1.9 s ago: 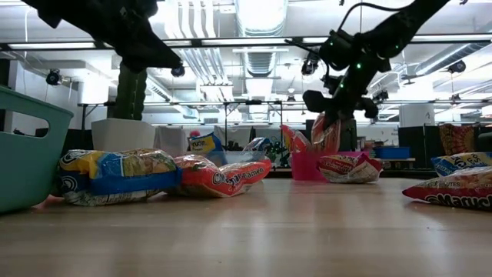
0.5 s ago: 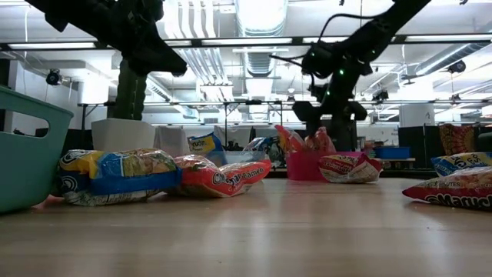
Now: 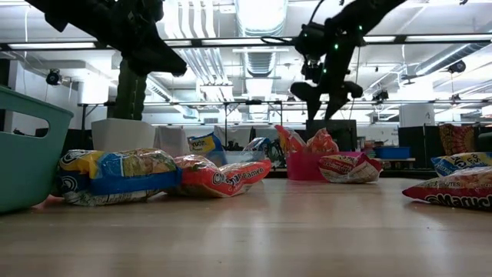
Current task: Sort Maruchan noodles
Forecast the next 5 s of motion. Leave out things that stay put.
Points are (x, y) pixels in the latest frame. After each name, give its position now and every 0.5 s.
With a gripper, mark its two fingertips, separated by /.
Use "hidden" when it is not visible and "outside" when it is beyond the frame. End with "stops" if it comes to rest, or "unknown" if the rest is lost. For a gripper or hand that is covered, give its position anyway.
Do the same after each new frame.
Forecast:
dark red ramen packet: (350, 168) (350, 168) (350, 168) (340, 155) (323, 135) (306, 114) (248, 78) (162, 31) (104, 43) (54, 70) (4, 96)
robot's left gripper: (185, 71)/(184, 67) (184, 71)/(184, 68) (186, 69)/(185, 66) (189, 64)/(188, 61) (189, 64)/(188, 60) (190, 61)/(190, 58) (179, 20)/(176, 13) outside outside outside outside
robot's right gripper: (311, 124)/(325, 123) (316, 126)/(327, 127) (341, 163)/(353, 159) (345, 188)/(353, 183) (344, 169)/(344, 168) (317, 120)/(317, 120) (254, 65)/(255, 66) (177, 8)/(177, 9) outside outside outside

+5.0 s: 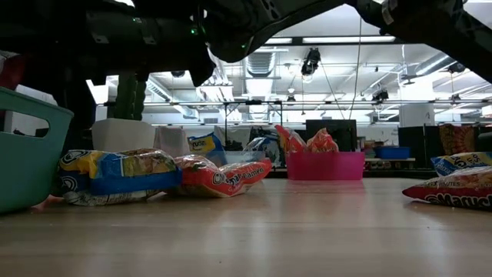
dark red ramen packet: (4, 96) (3, 98) (2, 103) (2, 117) (2, 131) stops
blue and yellow ramen packet: (115, 177) (115, 177) (115, 177) (115, 177) (115, 177) (115, 177) (115, 177) (133, 177) (148, 176) (150, 174) (152, 174)
orange ramen packet: (217, 176) (217, 176) (217, 176) (217, 176) (217, 176) (217, 176) (217, 176) (231, 176) (242, 176) stops
robot's left gripper: outside outside outside outside outside (108, 63)/(100, 59) (132, 118)/(125, 114) (137, 170)/(132, 168) (189, 139)/(187, 139) (139, 170)/(134, 170) (163, 146)/(160, 147)
robot's right gripper: outside outside outside outside outside (196, 57)/(194, 68) (247, 48)/(243, 58) (246, 54)/(244, 62) (246, 80)/(251, 88) (249, 106)/(255, 113) (243, 129)/(250, 137)

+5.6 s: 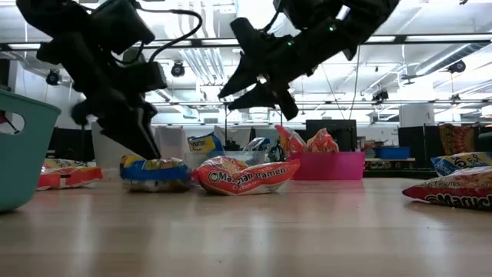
blue and yellow ramen packet: (155, 174) (159, 174) (159, 175) (157, 175) (155, 172) (153, 168) (150, 166) (163, 133) (216, 98) (233, 91) (236, 125)
robot's left gripper: (157, 158)/(154, 159) (147, 151)/(145, 153) (138, 164)/(135, 164) (132, 178)/(130, 179) (136, 180)/(134, 181) (136, 180)/(134, 181) (138, 175)/(136, 176) (149, 128)/(147, 127) (161, 66)/(158, 63) (168, 17)/(166, 14) outside
robot's right gripper: (220, 103)/(228, 111) (199, 137)/(219, 148) (194, 164)/(219, 174) (188, 160)/(212, 172) (168, 169)/(191, 185) (155, 157)/(168, 173) (160, 159)/(162, 161) (164, 117)/(166, 119) (217, 82)/(218, 83) (234, 71)/(235, 72) (236, 110)/(237, 110)

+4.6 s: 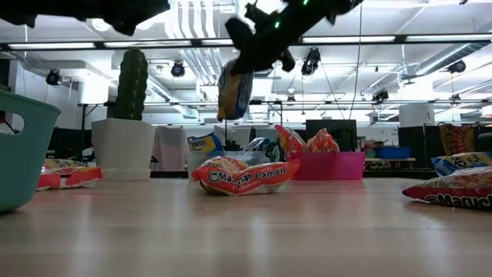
blue and yellow ramen packet: (234, 91) (237, 134) (233, 151) (232, 151) (231, 151) (231, 153) (230, 157) stops
robot's right gripper: (235, 78)/(236, 78) (236, 118)/(238, 118) (232, 142)/(237, 142) (229, 128)/(241, 129) (239, 120)/(241, 120) (233, 126)/(233, 126) (234, 152)/(234, 152) (227, 143)/(227, 143) (230, 157)/(230, 157) (228, 137)/(228, 137) (229, 122)/(229, 122)

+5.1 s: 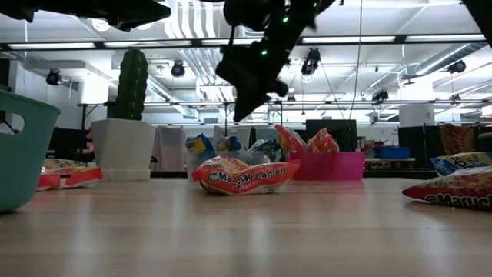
robot's left gripper: (171, 14)/(170, 13) (178, 28)/(178, 26) (194, 86)/(194, 81) (199, 111)/(198, 107) (207, 140)/(206, 138) (218, 139)/(218, 136) (222, 165)/(226, 165) (225, 171)/(226, 171) (224, 148)/(224, 147) (210, 167)/(207, 168) (205, 179)/(203, 180)
robot's right gripper: (236, 125)/(236, 125) (251, 130)/(251, 130) (263, 123)/(263, 123) (267, 129)/(267, 129) (268, 132)/(268, 132) (269, 132)/(269, 132) (269, 132)/(269, 132) (267, 138)/(268, 140) (277, 153)/(292, 175) (270, 168)/(292, 196) (251, 152)/(270, 184)

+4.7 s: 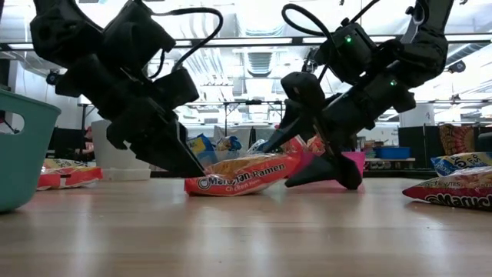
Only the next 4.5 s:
orange ramen packet: (244, 175) (243, 173) (243, 172) (243, 170) (248, 155) (281, 100) (333, 81) (352, 119) (345, 119) (347, 131)
robot's left gripper: (204, 178)/(202, 180) (205, 179)/(203, 180) (206, 178)/(204, 180) (208, 176)/(207, 177) (207, 160)/(204, 161) (200, 57)/(195, 53) (189, 25)/(189, 22) (188, 35)/(188, 32) stops
robot's right gripper: (263, 162)/(283, 193) (239, 160)/(259, 190) (233, 159)/(245, 178) (234, 159)/(245, 178) (238, 160)/(239, 161) (271, 94)/(271, 94) (334, 80)/(334, 80) (351, 125)/(352, 125) (342, 121)/(342, 121) (342, 132)/(342, 132)

